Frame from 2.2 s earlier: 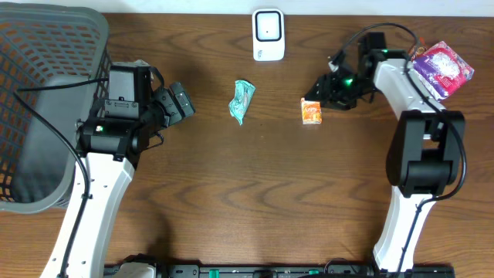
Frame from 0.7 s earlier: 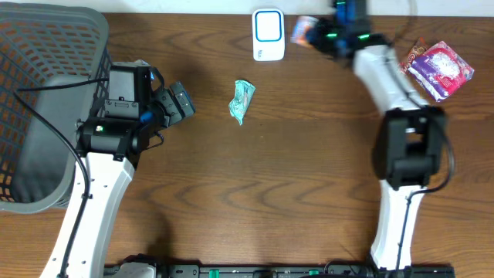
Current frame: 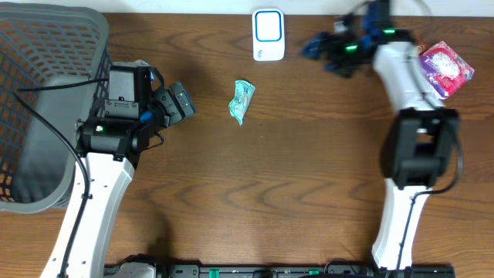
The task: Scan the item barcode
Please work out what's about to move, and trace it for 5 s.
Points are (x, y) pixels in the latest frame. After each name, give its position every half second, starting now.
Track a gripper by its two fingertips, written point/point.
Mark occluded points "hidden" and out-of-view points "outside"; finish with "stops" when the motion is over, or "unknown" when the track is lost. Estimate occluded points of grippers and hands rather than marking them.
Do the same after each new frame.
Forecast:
teal wrapped packet: (242, 101) (242, 101) (242, 103) hidden hidden (415, 92) stops
right gripper: (303, 52)/(327, 68) (232, 90)/(250, 96) (239, 90)/(242, 101) (252, 45)/(255, 59) (294, 12)/(297, 26) (358, 44)/(371, 47) (364, 82)/(377, 92) (357, 119)/(366, 141) (349, 156)/(355, 190) (346, 159)/(370, 173) (343, 162)/(385, 156)

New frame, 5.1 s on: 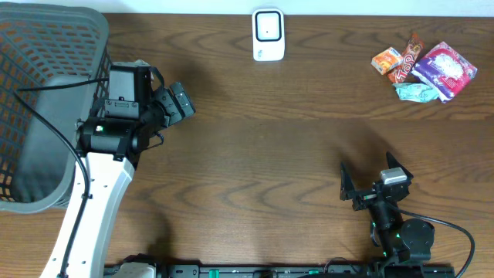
left gripper: (192, 112)/(182, 117) (192, 113)/(181, 119) (187, 135)/(175, 141) (181, 154)/(140, 160) (178, 156)/(126, 156) (178, 156)/(133, 152) (175, 158)/(132, 155) stops

